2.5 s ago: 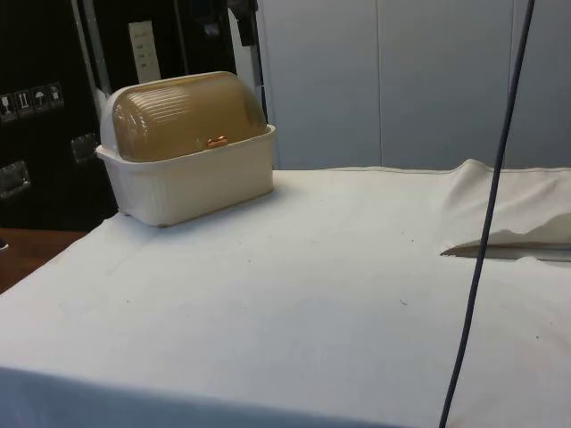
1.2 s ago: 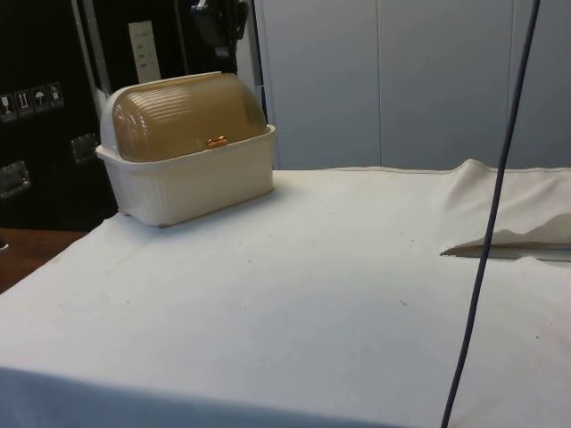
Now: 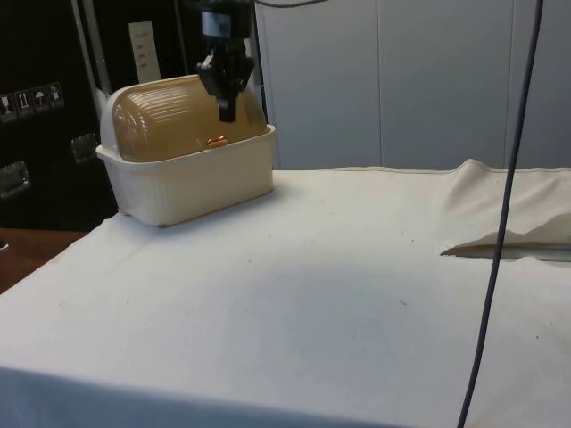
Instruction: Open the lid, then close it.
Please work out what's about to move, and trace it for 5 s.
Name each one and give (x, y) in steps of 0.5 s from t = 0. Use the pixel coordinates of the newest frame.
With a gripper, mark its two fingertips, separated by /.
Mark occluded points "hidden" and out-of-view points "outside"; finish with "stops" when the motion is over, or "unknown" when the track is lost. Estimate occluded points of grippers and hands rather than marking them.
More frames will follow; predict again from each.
transparent domed lid with copper handle: (187, 117) (187, 117) (187, 117) (187, 117) (187, 117) (187, 117) (187, 117) (187, 117) (187, 116) (184, 112) (180, 107)
black robot gripper: (227, 121)/(226, 118) (229, 144)/(227, 141) (230, 160)/(227, 157) (231, 163)/(228, 160) (236, 171)/(233, 168) (233, 163)/(230, 160) (230, 155)/(227, 152) (228, 150)/(225, 147) (227, 148)/(223, 145) (222, 140)/(219, 138) (216, 127)/(212, 124)

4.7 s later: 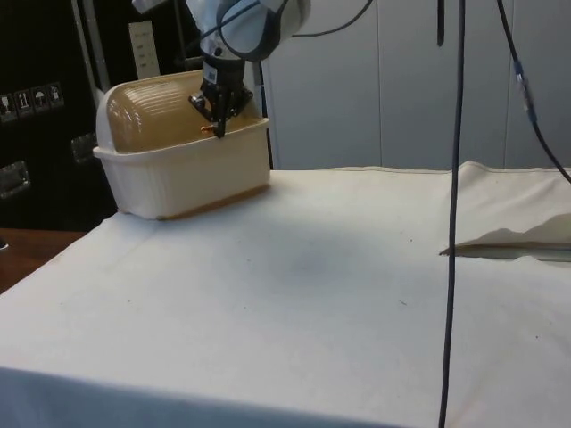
black robot gripper: (220, 137)/(217, 135) (213, 119)/(209, 116) (206, 101)/(203, 98) (200, 93)/(196, 91) (194, 87)/(191, 84) (189, 81)/(185, 78) (183, 75)/(180, 73) (180, 77)/(176, 74) (180, 81)/(176, 78) stops

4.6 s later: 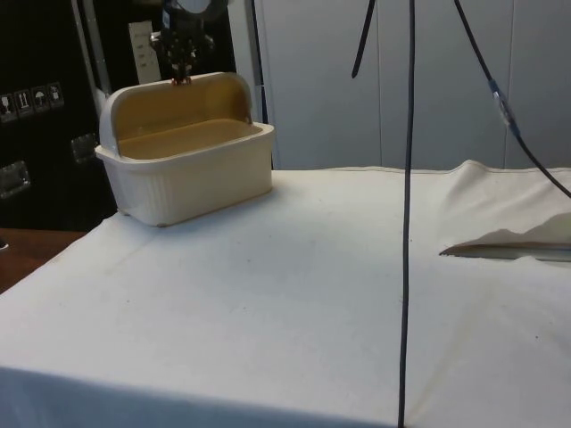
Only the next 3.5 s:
transparent domed lid with copper handle: (180, 104) (180, 104) (181, 104) (182, 103) (183, 103) (185, 106) (186, 111) (187, 117)
black robot gripper: (182, 85)/(178, 82) (183, 81)/(180, 79) (184, 80)/(181, 78) (186, 83)/(182, 81) (189, 91)/(186, 89) (195, 99)/(192, 97) (201, 106)/(199, 104) (207, 111)/(204, 110)

